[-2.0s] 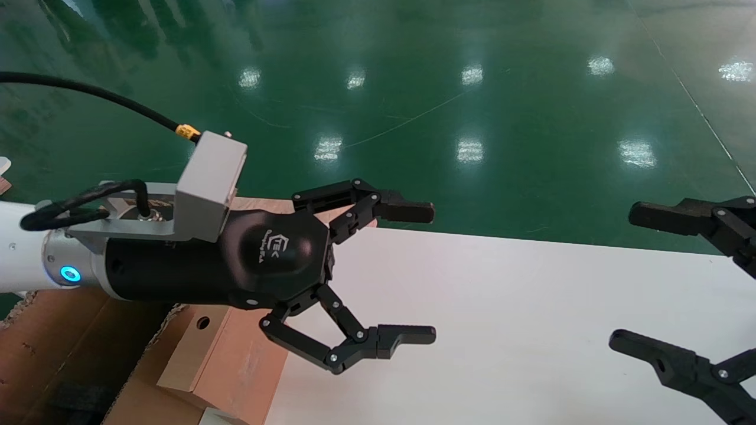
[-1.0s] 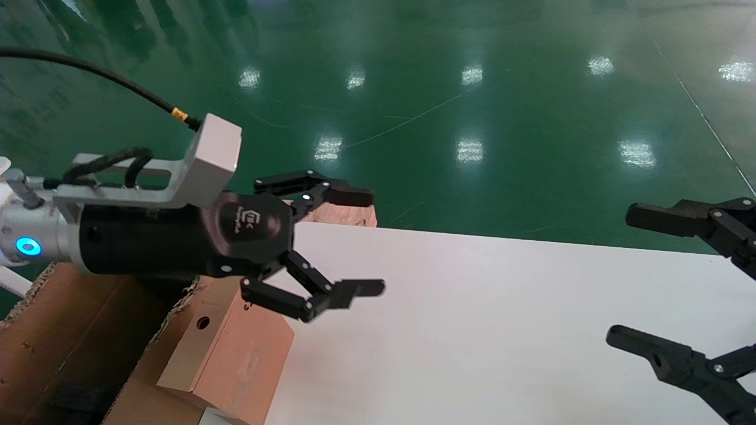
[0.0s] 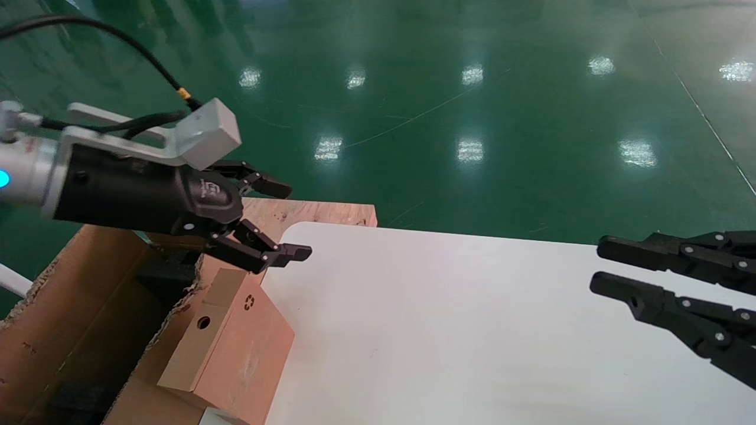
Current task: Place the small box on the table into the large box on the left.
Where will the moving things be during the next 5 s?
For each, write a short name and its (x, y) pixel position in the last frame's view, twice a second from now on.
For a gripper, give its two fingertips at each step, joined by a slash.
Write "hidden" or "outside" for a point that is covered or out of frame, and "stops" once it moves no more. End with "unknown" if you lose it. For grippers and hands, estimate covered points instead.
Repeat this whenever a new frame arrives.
small cardboard box: (228, 348) (228, 348) (228, 348) (228, 348) (228, 348) (228, 348) (228, 348) (228, 348) (229, 349) (242, 317) (292, 158)
robot's left gripper: (314, 251)/(303, 198) (284, 264)/(264, 223) (263, 282)/(242, 244) (258, 292)/(233, 258) (255, 317)/(227, 284) (256, 330)/(229, 296) (259, 331)/(232, 297) (258, 330)/(231, 297) (257, 328)/(235, 301) (261, 297)/(250, 284) (289, 145)/(283, 138)
robot's right gripper: outside (754, 305)/outside (754, 301)/(755, 295) (754, 301)/(755, 295) (754, 301)/(755, 295) (755, 301)/(755, 294) (755, 302)/outside (755, 320)/outside outside outside outside

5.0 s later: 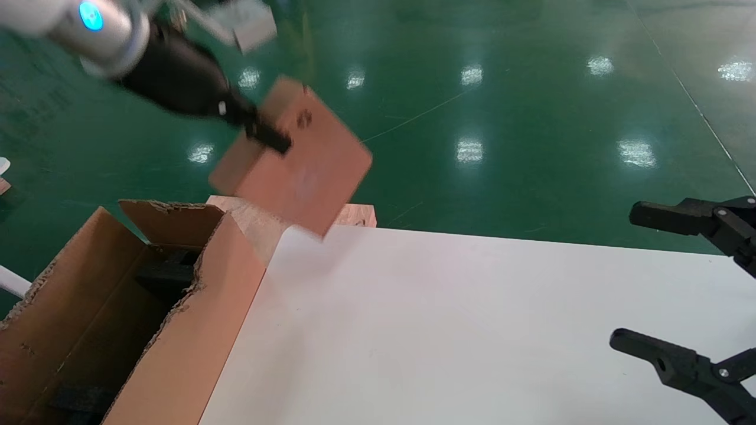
small cardboard box: (292, 158) (126, 98) (60, 196) (65, 275) (61, 295) (57, 314) (53, 334) (55, 338) (73, 330) (128, 343) (138, 348)
robot's left gripper: (289, 145)/(283, 138) (149, 73)/(142, 65) (68, 158)/(59, 153) (86, 233)/(79, 230) (111, 272)/(104, 269) (94, 289)/(87, 286) (61, 307)/(54, 304) (55, 314)/(48, 310) (59, 315)/(43, 308) (98, 295)/(70, 277) (221, 234)/(199, 201)

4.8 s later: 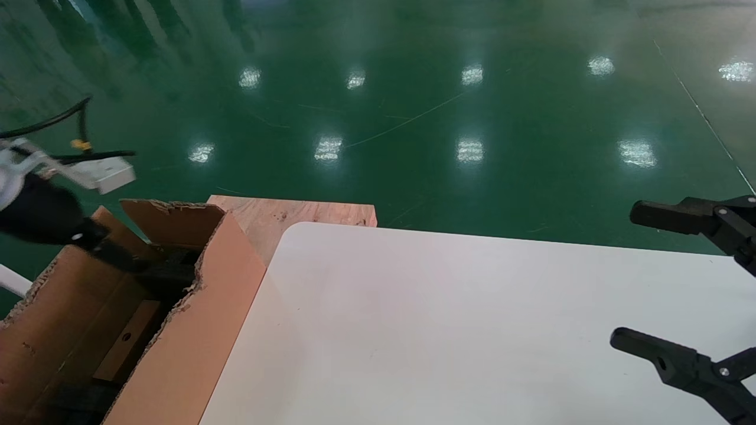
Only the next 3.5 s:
robot's left gripper: (166, 256)/(141, 229) (289, 214)/(272, 175) (345, 225)/(331, 181) (416, 272)/(406, 219) (465, 307)/(459, 238) (472, 324)/(471, 233) (438, 328)/(441, 215) (437, 328)/(439, 214)

